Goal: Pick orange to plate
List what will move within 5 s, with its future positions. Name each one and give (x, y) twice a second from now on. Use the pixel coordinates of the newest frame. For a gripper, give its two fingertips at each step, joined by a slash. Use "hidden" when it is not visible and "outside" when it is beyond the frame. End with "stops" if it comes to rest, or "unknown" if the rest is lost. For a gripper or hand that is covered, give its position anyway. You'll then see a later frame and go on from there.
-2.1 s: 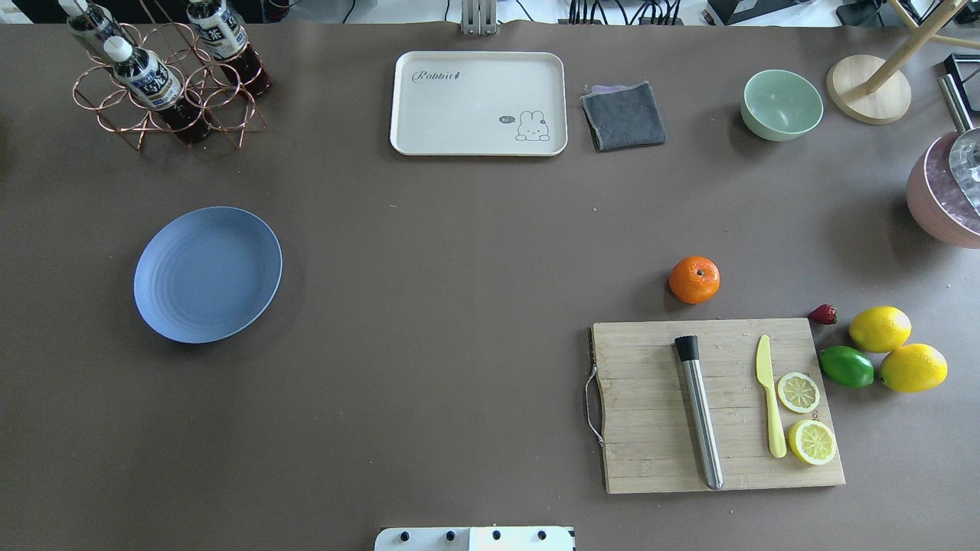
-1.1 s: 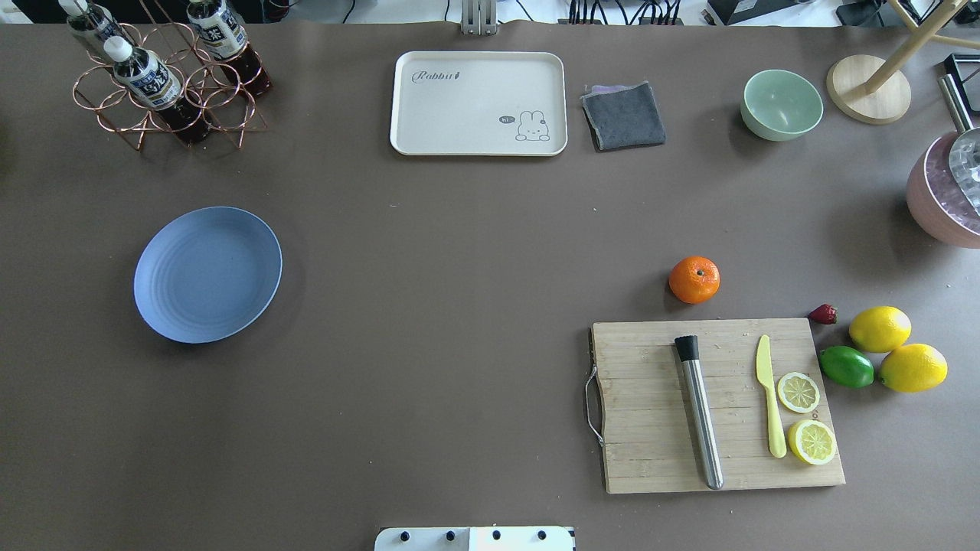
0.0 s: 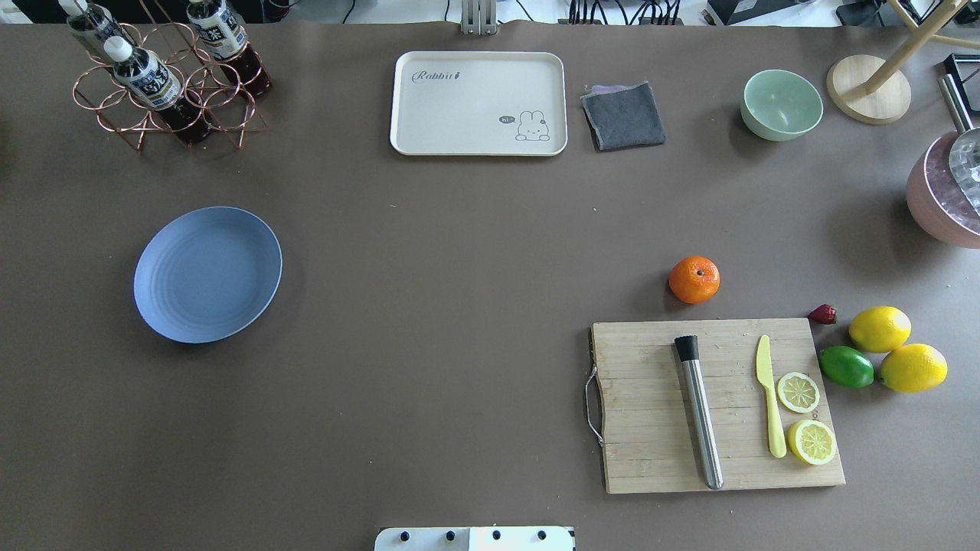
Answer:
blue plate: (208, 274) (208, 274) (208, 274) (208, 274) (208, 274) (212, 275) (271, 271) (391, 282) (460, 331) (479, 347) (479, 349)
robot's left gripper: outside outside outside/(23, 236) (105, 269)/(156, 268) (124, 277)/(166, 276) (151, 277)/(157, 277) (195, 266)/(198, 265) (324, 294)/(326, 294) (398, 347)/(401, 346) (406, 358)/(409, 358) (407, 358)/(410, 358)
robot's right gripper: outside outside outside outside outside outside outside (820, 208)/(878, 209) (712, 251)/(769, 250) (683, 271)/(739, 267) (670, 284)/(723, 280)

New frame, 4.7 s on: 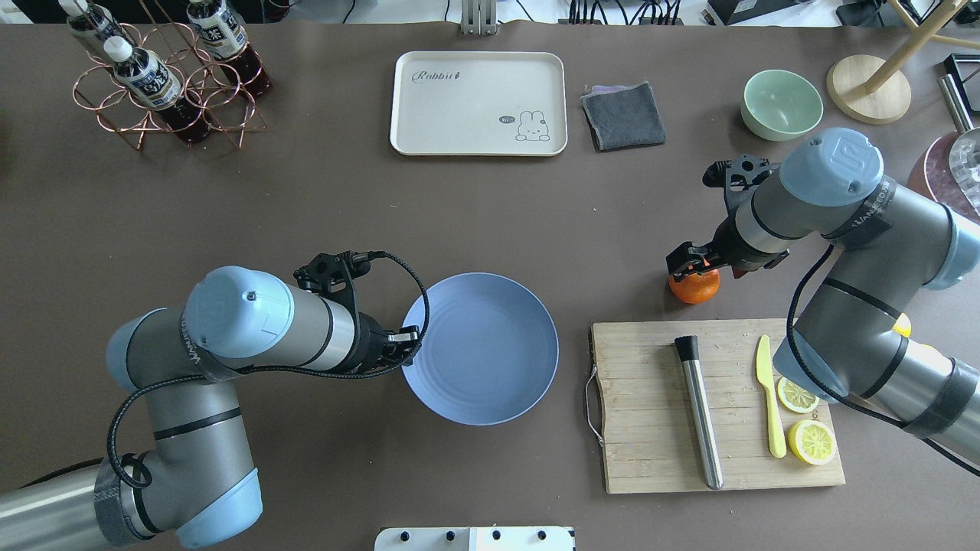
orange: (694, 280) (693, 279) (689, 277) (653, 258) (571, 309) (493, 360) stops
robot's left gripper: (407, 359)/(409, 358) (406, 358)/(409, 357) (402, 359)/(406, 358) (381, 356)/(420, 345) (349, 330)/(389, 318) (301, 303)/(342, 292) (302, 304)/(343, 293) (301, 305)/(343, 294) (300, 302)/(342, 291) (222, 261)/(265, 256) outside/(49, 243)
robot's right gripper: (676, 275)/(731, 271) (668, 286)/(721, 282) (667, 281)/(709, 278) (626, 263)/(670, 264) (515, 299)/(562, 306) (467, 363)/(515, 367) (462, 366)/(509, 369) (462, 368)/(508, 371) (451, 366)/(510, 370) (514, 303)/(575, 311) (738, 223)/(801, 223)

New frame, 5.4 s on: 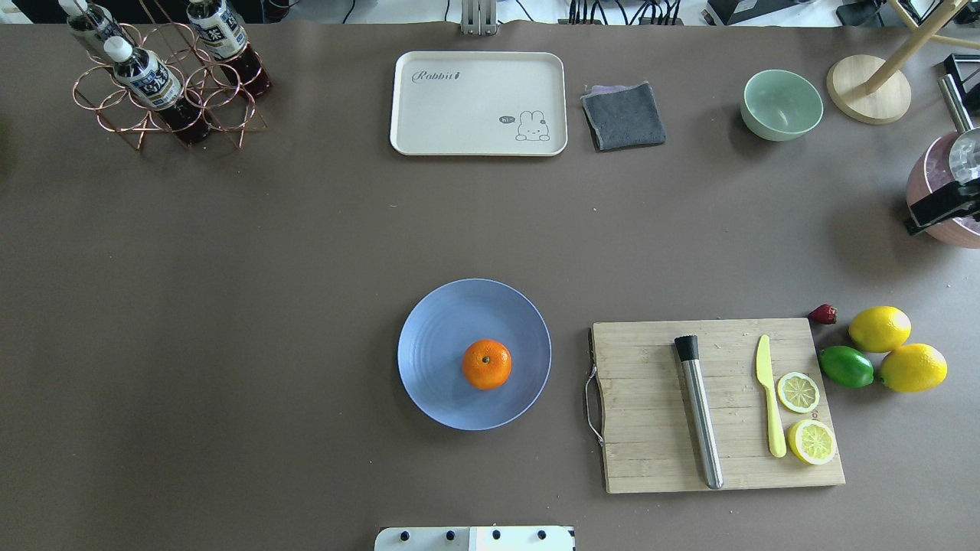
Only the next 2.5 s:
robot's right gripper: (913, 229)/(974, 215) outside outside stops

